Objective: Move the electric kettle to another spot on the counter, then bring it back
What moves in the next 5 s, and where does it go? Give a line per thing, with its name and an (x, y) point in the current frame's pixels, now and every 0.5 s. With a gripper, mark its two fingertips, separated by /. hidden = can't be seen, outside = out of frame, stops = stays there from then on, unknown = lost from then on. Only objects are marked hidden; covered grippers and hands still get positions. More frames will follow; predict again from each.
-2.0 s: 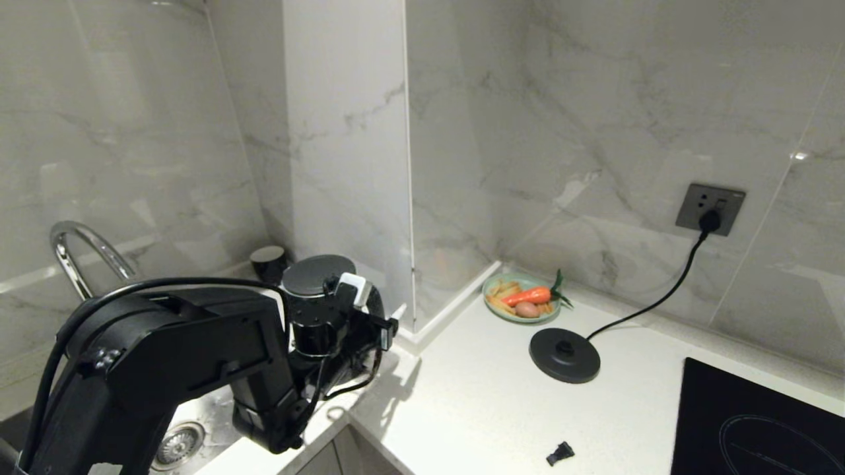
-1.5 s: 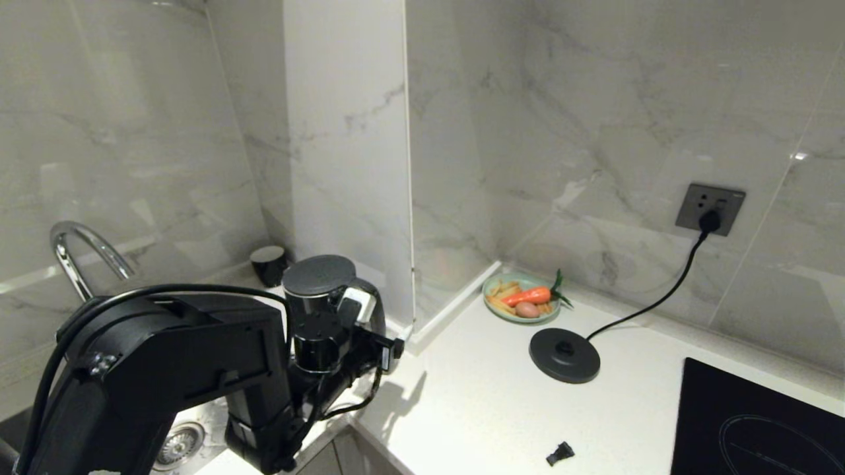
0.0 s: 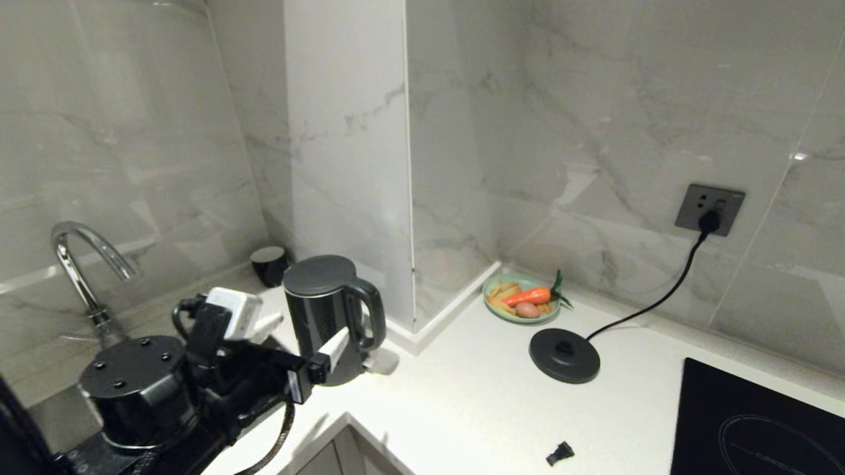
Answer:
robot's left gripper: (278, 314)/(344, 327) (240, 311)/(288, 319) (161, 303)/(164, 303) outside outside outside outside outside outside outside outside

